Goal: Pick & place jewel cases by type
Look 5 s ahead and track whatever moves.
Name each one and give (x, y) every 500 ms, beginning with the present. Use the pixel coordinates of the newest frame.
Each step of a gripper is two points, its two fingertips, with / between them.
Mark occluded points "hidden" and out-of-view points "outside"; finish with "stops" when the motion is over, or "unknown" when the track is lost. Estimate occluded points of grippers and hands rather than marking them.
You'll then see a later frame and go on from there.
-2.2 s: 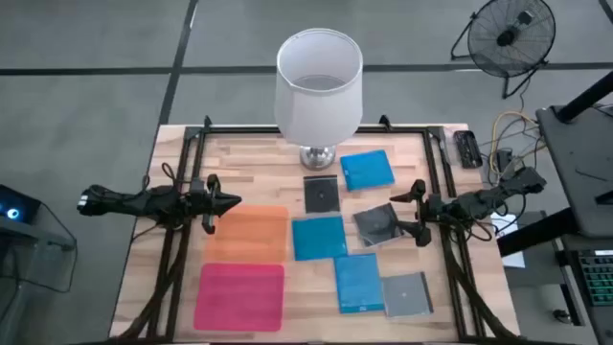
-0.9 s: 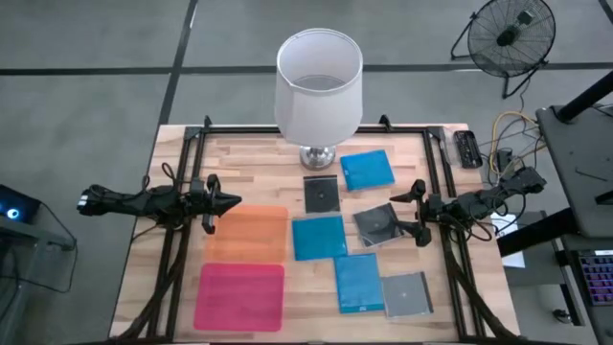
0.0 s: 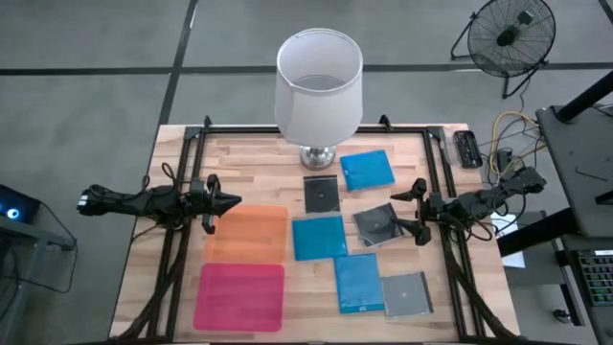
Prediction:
robot's left gripper: (245, 202)/(245, 202) (245, 201)/(245, 201) (240, 192)/(240, 195) (234, 167)/(234, 177) (260, 165)/(262, 177) (297, 179)/(300, 191) (327, 185)/(332, 197) (346, 194)/(352, 205) (350, 198)/(357, 208) (345, 190)/(353, 199) (353, 193)/(358, 205)
robot's right gripper: (390, 219)/(390, 198) (389, 219)/(390, 197) (390, 219)/(390, 197) (399, 210)/(397, 189) (418, 190)/(415, 167) (411, 183)/(411, 160) (410, 167)/(419, 147) (408, 170)/(422, 154) (405, 171)/(422, 158) (394, 184)/(411, 174) (390, 184)/(406, 175)

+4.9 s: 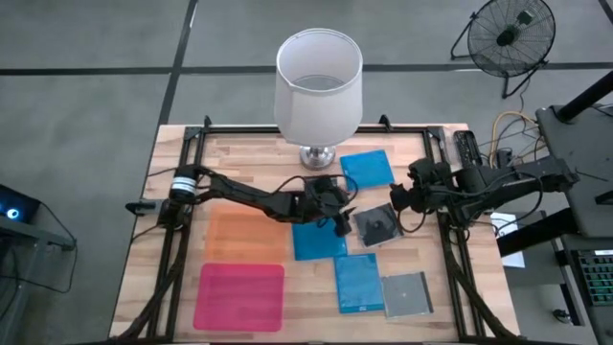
robot's left gripper: (349, 194)/(355, 206) (355, 183)/(361, 193) (349, 173)/(356, 182) (350, 174)/(357, 183) (349, 176)/(356, 185) (349, 175)/(356, 183) (348, 181)/(355, 190) (352, 191)/(359, 199) (352, 193)/(360, 201) (353, 200)/(361, 207) (357, 200)/(365, 207)
robot's right gripper: (390, 184)/(407, 175) (388, 184)/(405, 175) (396, 187)/(414, 181) (394, 193)/(410, 185) (392, 189)/(408, 181) (392, 188)/(408, 181) (391, 179)/(407, 172) (384, 159)/(400, 153) (372, 144)/(386, 137) (363, 143)/(376, 135) (365, 148)/(379, 141)

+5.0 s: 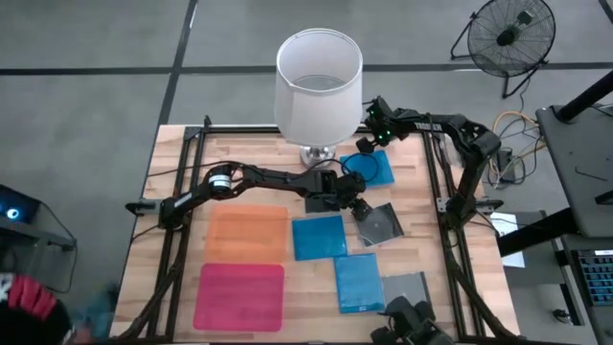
blue Blu-ray case: (367, 170) (368, 172) (368, 173) (368, 174) (369, 176) (371, 179) stops
robot's left gripper: (357, 200)/(365, 207) (354, 193)/(363, 199) (353, 199)/(358, 203) (355, 202)/(355, 202) (352, 196)/(352, 196) (351, 192)/(351, 192) (349, 184)/(349, 184) (350, 179)/(350, 179) (351, 179)/(351, 179) (352, 182)/(352, 182) (365, 205)/(365, 205)
robot's right gripper: (365, 148)/(379, 141) (370, 153)/(384, 146) (370, 150)/(384, 142) (369, 149)/(383, 142) (375, 158)/(388, 149) (377, 164)/(390, 155) (386, 171)/(399, 161) (390, 179)/(404, 170) (393, 183)/(407, 175) (397, 176)/(412, 169) (391, 180)/(404, 173)

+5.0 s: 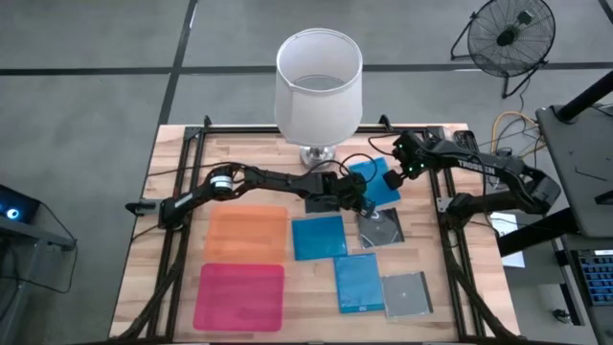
robot's left gripper: (365, 205)/(365, 205) (373, 212)/(373, 212) (369, 211)/(378, 212) (370, 199)/(380, 196) (363, 189)/(373, 186) (354, 190)/(363, 186) (350, 187)/(360, 183) (350, 186)/(360, 182) (350, 185)/(360, 181) (355, 188)/(364, 184) (354, 190)/(363, 186)
robot's right gripper: (391, 180)/(404, 173) (401, 176)/(402, 175) (403, 175)/(403, 175) (403, 176)/(403, 176) (400, 175)/(400, 175) (399, 176)/(399, 176) (399, 177)/(399, 177) stops

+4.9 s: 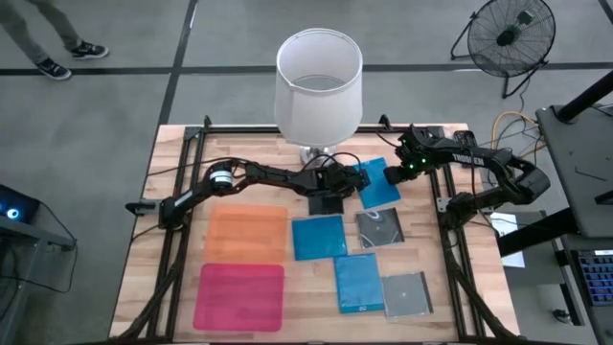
robot's left gripper: (355, 190)/(364, 185) (354, 188)/(364, 185) (356, 187)/(365, 182) (356, 181)/(364, 176) (354, 182)/(363, 177) (355, 185)/(363, 179) (354, 186)/(363, 181) (358, 189)/(366, 184) (364, 187)/(372, 181) (367, 184)/(376, 179) (372, 180)/(380, 175)

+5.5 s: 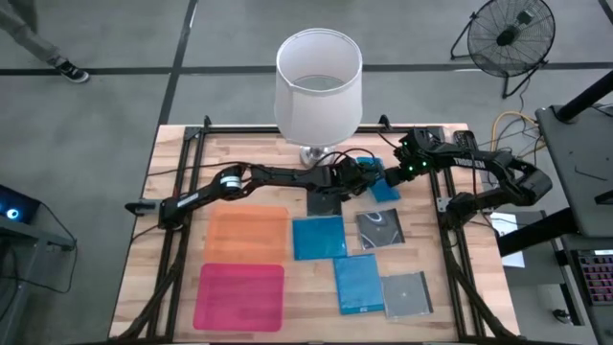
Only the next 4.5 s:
blue Blu-ray case: (378, 179) (377, 181) (372, 181) (342, 195) (299, 194) (271, 210) (244, 233) (239, 241) stops
robot's left gripper: (372, 179)/(374, 178) (371, 180)/(371, 180) (365, 179)/(365, 179) (335, 188)/(335, 188) (289, 188)/(290, 188) (268, 203)/(268, 203) (243, 226)/(242, 226) (238, 235)/(238, 235) (244, 238)/(244, 239) (243, 233)/(242, 236)

